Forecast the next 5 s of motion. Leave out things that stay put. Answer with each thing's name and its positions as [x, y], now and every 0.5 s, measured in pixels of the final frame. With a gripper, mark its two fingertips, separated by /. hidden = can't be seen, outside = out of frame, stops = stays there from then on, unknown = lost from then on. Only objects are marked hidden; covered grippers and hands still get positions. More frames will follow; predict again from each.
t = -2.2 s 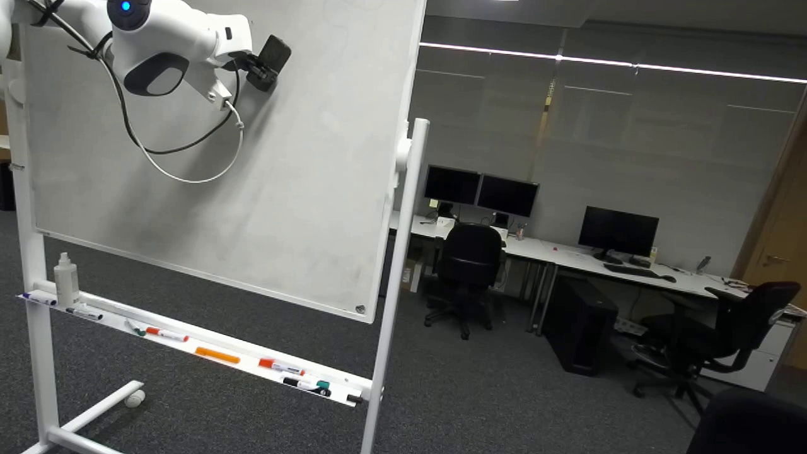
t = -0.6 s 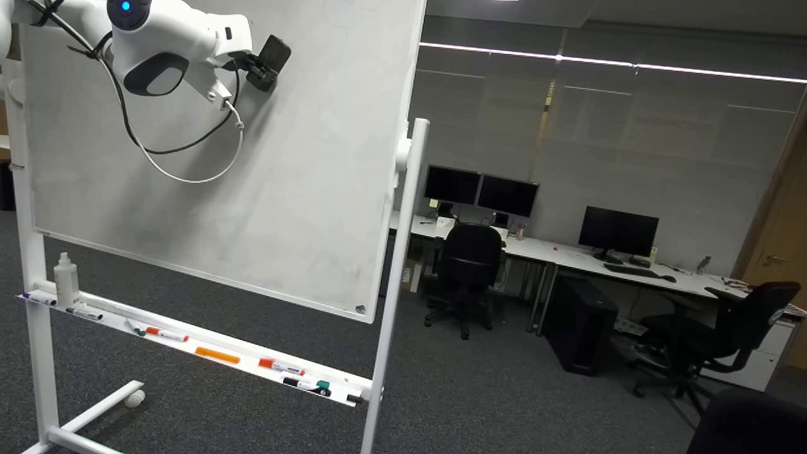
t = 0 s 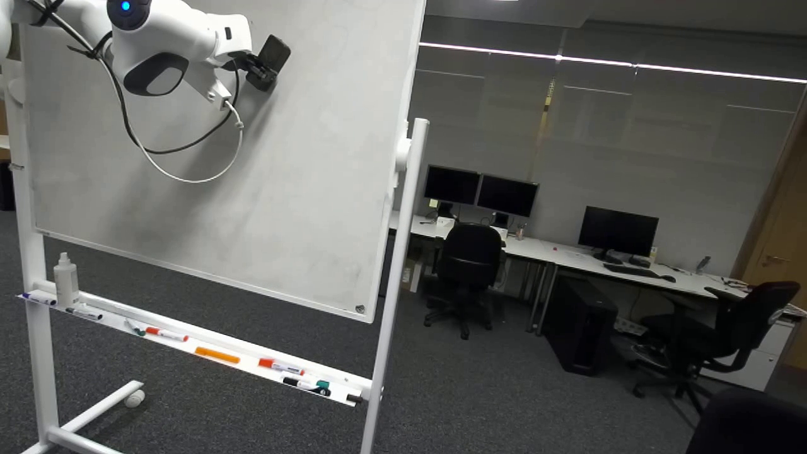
black whiteboard eraser: [269, 63] [266, 63] [266, 63] [252, 47] [239, 30] [243, 30] [250, 34] [254, 38] [222, 56] [190, 73] [181, 110]
robot gripper: [271, 78]/[262, 66] [269, 78]/[260, 66] [269, 78]/[260, 66] [255, 61]/[246, 50] [241, 44]/[233, 34] [246, 44]/[236, 34] [253, 46]/[242, 37] [258, 49]/[246, 40] [225, 66]/[215, 57] [192, 84]/[183, 74] [183, 120]/[175, 109]

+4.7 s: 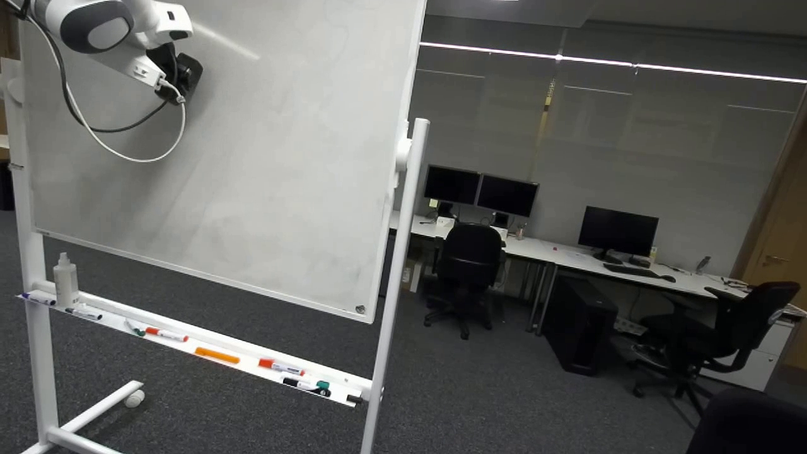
black whiteboard eraser: [179, 79] [181, 126] [192, 180] [215, 245] [226, 292] [227, 304] [223, 304] [197, 309] [156, 317] [148, 335] [158, 346]
robot gripper: [182, 90]/[173, 79] [183, 135]/[176, 124] [193, 188]/[188, 176] [216, 253]/[213, 240] [223, 300]/[224, 287] [219, 313]/[224, 300] [215, 313]/[220, 300] [188, 316]/[194, 304] [145, 322]/[154, 310] [136, 342]/[145, 329] [144, 352]/[155, 339]

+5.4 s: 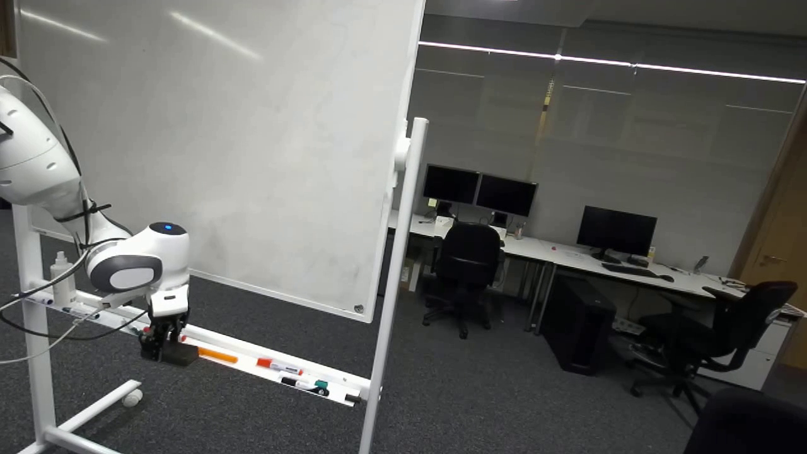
black whiteboard eraser: [169, 352] [183, 341] [194, 342] [201, 346] [207, 348] [213, 348] [218, 346] [221, 339] [222, 329] [212, 333] [207, 338]
robot gripper: [154, 358]/[166, 346] [167, 348]/[179, 336] [178, 348]/[190, 337] [186, 353]/[197, 340] [192, 353]/[203, 342] [198, 353]/[209, 342] [202, 352]/[214, 340] [206, 346]/[217, 333] [207, 336]/[218, 323] [197, 338]/[209, 326] [191, 343]/[203, 331]

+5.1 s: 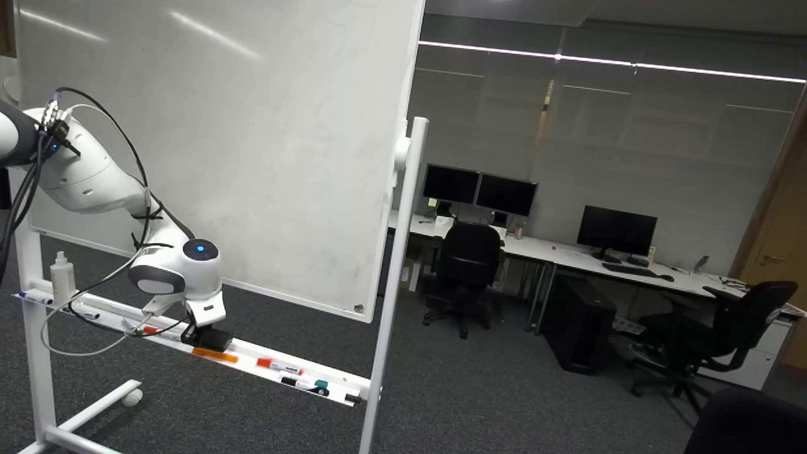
robot gripper: [190, 343]/[203, 332] [191, 354]/[203, 342] [195, 354]/[208, 342] [200, 351]/[213, 340] [202, 351]/[214, 340] [200, 354]/[213, 342] [200, 356]/[213, 343] [197, 363]/[215, 340] [190, 366]/[211, 337] [176, 364]/[196, 334] [163, 342]/[172, 318]

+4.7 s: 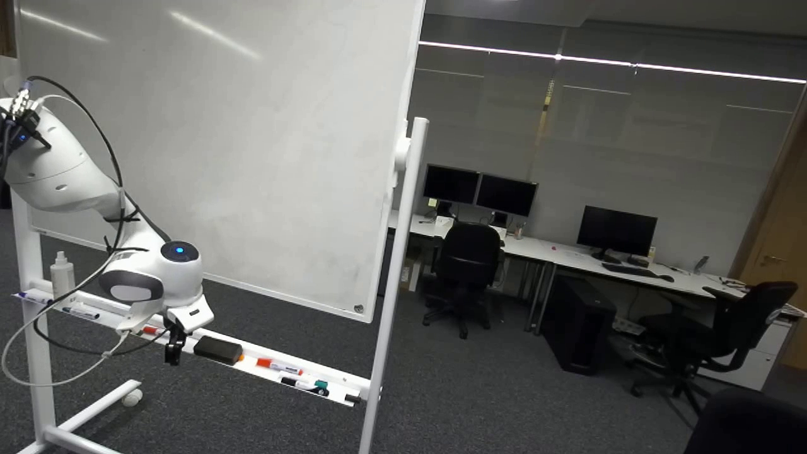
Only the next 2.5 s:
robot gripper: [171, 363]/[190, 333] [158, 332]/[162, 310] [145, 300]/[135, 287] [137, 263]/[114, 257] [148, 213]/[121, 207] [155, 195]/[127, 190]

